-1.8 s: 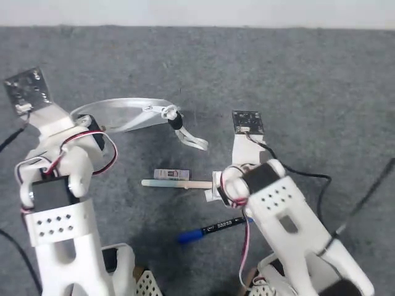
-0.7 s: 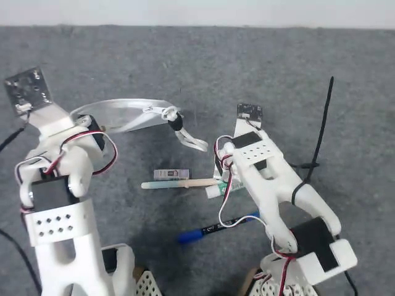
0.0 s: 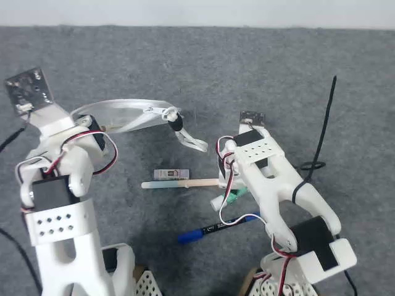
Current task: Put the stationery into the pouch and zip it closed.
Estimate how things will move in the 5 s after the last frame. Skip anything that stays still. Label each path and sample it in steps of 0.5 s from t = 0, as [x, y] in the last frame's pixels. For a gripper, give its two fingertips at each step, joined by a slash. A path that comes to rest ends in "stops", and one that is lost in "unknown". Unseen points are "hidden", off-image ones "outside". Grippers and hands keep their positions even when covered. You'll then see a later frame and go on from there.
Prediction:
green and white glue stick: [233, 194] [235, 189] [240, 192] [243, 192] [244, 183] [247, 184] [246, 192] [243, 190] [236, 184] [222, 166] [193, 152]
right gripper: [232, 191]/[257, 195] [234, 185]/[259, 190] [236, 185]/[256, 190] [238, 183]/[254, 187] [239, 173]/[255, 177] [240, 174]/[257, 177] [239, 182]/[255, 183] [236, 179]/[253, 180] [227, 171]/[246, 170] [214, 151]/[235, 147] [184, 139]/[209, 131]

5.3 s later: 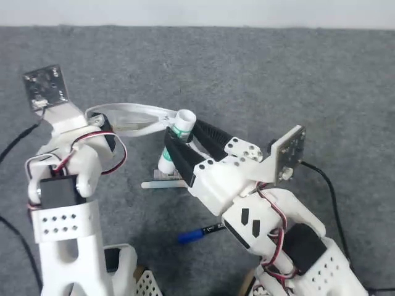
translucent mesh zipper pouch: [133, 121] [139, 127] [140, 127] [140, 129] [142, 133] [144, 134] [145, 131] [145, 130] [138, 131] [124, 129] [103, 126]
green and white glue stick: [177, 142] [173, 133] [161, 131] [153, 130] [155, 131] [152, 141] [146, 134] [142, 132] [135, 132] [125, 130] [110, 126]
left gripper: [101, 129]/[106, 127] [105, 135]/[110, 132] [106, 135]/[111, 133] [107, 136]/[112, 134] [109, 138]/[114, 135] [109, 138]/[114, 135] [108, 137]/[113, 134] [108, 137]/[113, 134] [102, 137]/[107, 134] [90, 138]/[95, 135] [74, 140]/[79, 137]
right gripper: [169, 129]/[193, 121] [164, 120]/[192, 114] [152, 121]/[180, 113] [144, 121]/[169, 111] [146, 122]/[168, 112] [140, 143]/[154, 129] [139, 149]/[154, 128] [139, 149]/[153, 127] [156, 152]/[172, 131] [170, 157]/[185, 137] [173, 165]/[188, 147]

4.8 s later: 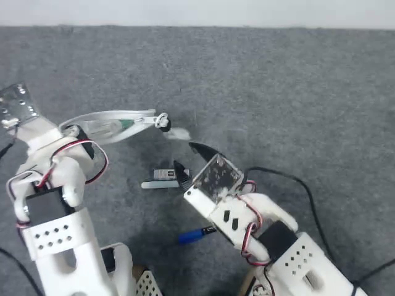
translucent mesh zipper pouch: [109, 126] [94, 126] [80, 125] [79, 125] [78, 125] [72, 125] [64, 125] [58, 125] stops
green and white glue stick: [115, 126] [102, 126] [90, 126] [89, 126] [88, 127] [82, 128] [73, 130] [67, 131] stops
pastel blue and peach pen: [183, 183] [183, 183] [183, 183] [183, 183] [183, 184] [183, 189] [185, 192] [184, 187] stops
left gripper: [79, 139]/[84, 136] [66, 142]/[71, 139] [53, 145]/[57, 141] [53, 145]/[57, 141] [52, 145]/[56, 141] [46, 146]/[50, 142] [39, 146]/[43, 142] [35, 148]/[39, 144] stops
right gripper: [175, 161]/[189, 143] [172, 171]/[186, 154] [169, 182]/[184, 165] [169, 183]/[183, 166] [169, 184]/[182, 167] [166, 187]/[179, 170] [168, 192]/[182, 173] [169, 190]/[183, 172] [170, 187]/[183, 171] [172, 184]/[182, 173] [176, 176]/[185, 167]

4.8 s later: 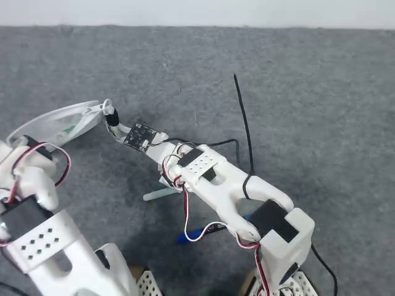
translucent mesh zipper pouch: [58, 125] [58, 125] [58, 125] [90, 122] [122, 119] [146, 120] [139, 122] [137, 120] stops
green and white glue stick: [67, 131] [67, 131] [67, 131] [98, 124] [129, 117] [155, 121] hidden hidden hidden hidden hidden
lilac rectangular eraser: hidden hidden [193, 143] [197, 129] [202, 115] [206, 115] [214, 110] [221, 97] [215, 93] [201, 94] [163, 99]
left gripper: [35, 148]/[39, 144] [35, 148]/[39, 144] [35, 148]/[39, 144] [61, 137]/[66, 134] [88, 126]/[93, 123] [106, 120]/[111, 118] [102, 120]/[107, 118] [101, 116]/[106, 114] [100, 114]/[105, 112] stops
right gripper: [173, 183]/[181, 173] [181, 165]/[191, 158] [188, 147]/[200, 142] [192, 133]/[205, 129] [196, 118]/[209, 115] [200, 118]/[214, 115] [207, 113]/[221, 110] [212, 99]/[229, 98] [205, 95]/[224, 93] [189, 98]/[211, 94] [153, 102]/[173, 94]

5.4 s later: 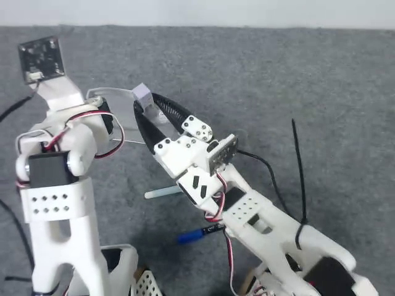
translucent mesh zipper pouch: [134, 117] [133, 117] [133, 118] [132, 119] [130, 120] [128, 121] [125, 122] [120, 121] [114, 121] [109, 120] [102, 119]
left gripper: [99, 113]/[104, 111] [98, 114]/[103, 111] [98, 114]/[103, 112] [97, 115]/[102, 112] [95, 116]/[100, 114] [93, 117]/[98, 114] [91, 118]/[96, 116] [87, 120]/[92, 117] [79, 121]/[84, 118] [74, 122]/[79, 119] [68, 123]/[73, 120]
right gripper: [136, 102]/[152, 94] [133, 99]/[150, 90] [131, 101]/[151, 86] [128, 108]/[150, 87] [129, 112]/[151, 91] [139, 122]/[160, 101] [153, 134]/[174, 114] [170, 155]/[190, 136] [163, 176]/[181, 156] [159, 189]/[176, 168] [163, 199]/[176, 177]

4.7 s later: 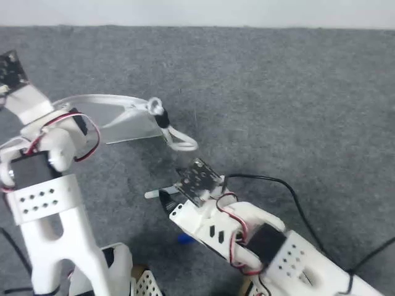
translucent mesh zipper pouch: [108, 120] [98, 118] [80, 120] stops
pastel blue and peach pen: [186, 187] [186, 187] [186, 187] [186, 187] [186, 187] hidden hidden hidden hidden hidden [216, 198]
left gripper: [73, 122]/[78, 119] [64, 123]/[69, 120] [49, 127]/[53, 123] stops
right gripper: [159, 190]/[177, 169] [165, 205]/[176, 182] [175, 213]/[181, 189] [175, 207]/[181, 185] [175, 202]/[181, 181] [178, 198]/[185, 181] [183, 194]/[189, 181] [188, 191]/[193, 182] stops

